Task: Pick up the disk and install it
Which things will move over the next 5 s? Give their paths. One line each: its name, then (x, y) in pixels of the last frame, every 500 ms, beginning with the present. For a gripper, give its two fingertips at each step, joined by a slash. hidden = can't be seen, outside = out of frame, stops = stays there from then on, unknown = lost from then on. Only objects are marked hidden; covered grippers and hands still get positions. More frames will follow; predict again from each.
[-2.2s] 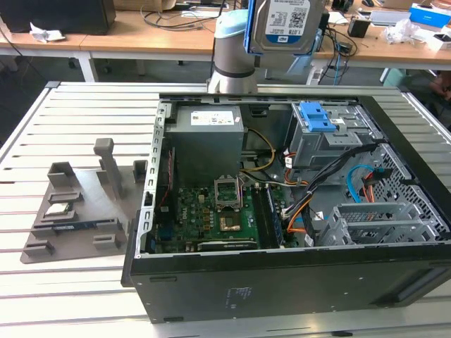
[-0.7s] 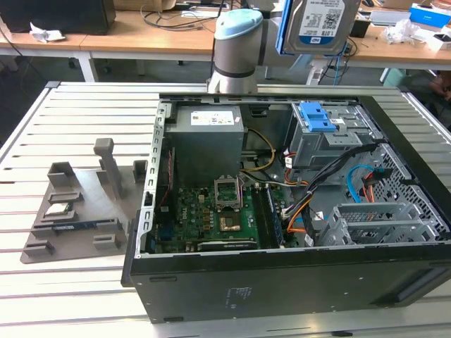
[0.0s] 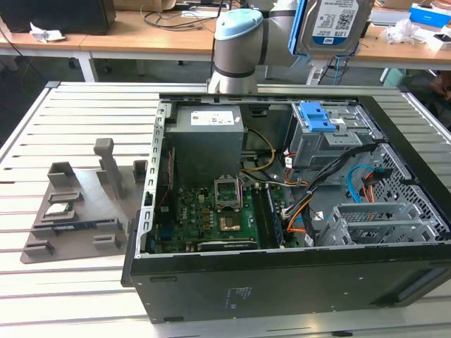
hard disk in blue caddy: (338, 2) (346, 2) (355, 2) (366, 2) (372, 2) (378, 3) (384, 3) (388, 4) (390, 5) (393, 7) (395, 9)

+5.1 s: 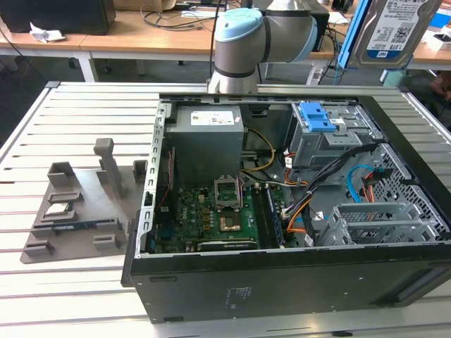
hard disk in blue caddy: (395, 9) (397, 11) (400, 13) (403, 15) (405, 17) (407, 19) (410, 21) (413, 24) (416, 27) (419, 31) (421, 35)
black robot gripper: outside outside outside outside outside (421, 2)/(415, 0) (424, 5)/(418, 0) (427, 7)/(421, 0) (431, 9)/(425, 1) (434, 13)/(428, 5) (437, 16)/(431, 8)

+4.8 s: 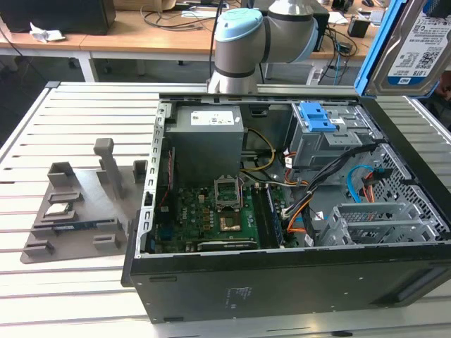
hard disk in blue caddy: (421, 33) (421, 37) (421, 43) (421, 51) (419, 55) (417, 60) (414, 67) (415, 76) (420, 84) (424, 91) (426, 97)
black robot gripper: (436, 15)/(430, 7) (436, 20)/(430, 11) (436, 28)/(430, 18) (437, 37)/(431, 27) (434, 42)/(427, 33) (431, 48)/(424, 38) (428, 56)/(422, 46) (430, 65)/(423, 54) (436, 73)/(429, 62) (440, 80)/(433, 69) (443, 86)/(436, 75)

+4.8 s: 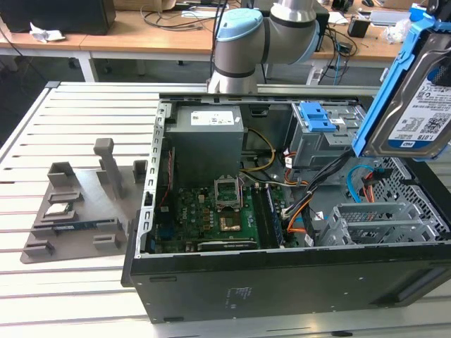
hard disk in blue caddy: (426, 94) (428, 100) (430, 106) (432, 111) (435, 121) (432, 129) (428, 137) (424, 144) (421, 149) (420, 152) (419, 153)
black robot gripper: (443, 84)/(435, 73) (445, 90)/(438, 78) (447, 96)/(440, 84) (450, 102)/(443, 90) (450, 114)/(445, 101) (449, 124)/(442, 111) (445, 133)/(438, 120) (441, 141)/(434, 128) (438, 146)/(431, 133) (437, 148)/(430, 136) (435, 150)/(428, 137)

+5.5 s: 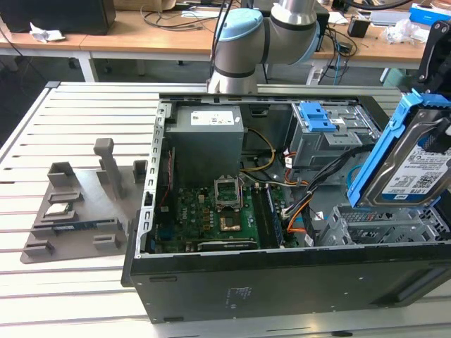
hard disk in blue caddy: (417, 154) (413, 156) (410, 162) (409, 164) (408, 165) (407, 165) (406, 167) (404, 170) (402, 174) (399, 177) (397, 180)
black robot gripper: (434, 151)/(427, 139) (429, 153)/(423, 140) (425, 157)/(419, 145) (424, 160)/(417, 147) (423, 161)/(416, 148) (422, 162)/(416, 149) (421, 163)/(414, 151) (418, 167)/(412, 155) (415, 171)/(409, 158) (412, 174)/(406, 162) (409, 178)/(403, 166)

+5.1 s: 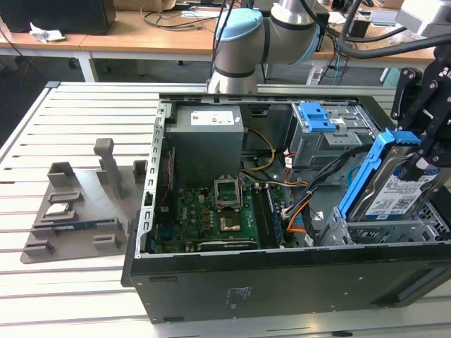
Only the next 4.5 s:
hard disk in blue caddy: (397, 181) (394, 184) (392, 187) (391, 190) (389, 193) (388, 194) (375, 217) (364, 235) stops
black robot gripper: (408, 179)/(402, 167) (405, 183)/(400, 171) (403, 187)/(398, 175) (400, 190)/(395, 178) (398, 193)/(393, 181) (396, 195)/(391, 183) (393, 191)/(384, 170) (390, 187)/(378, 159) stops

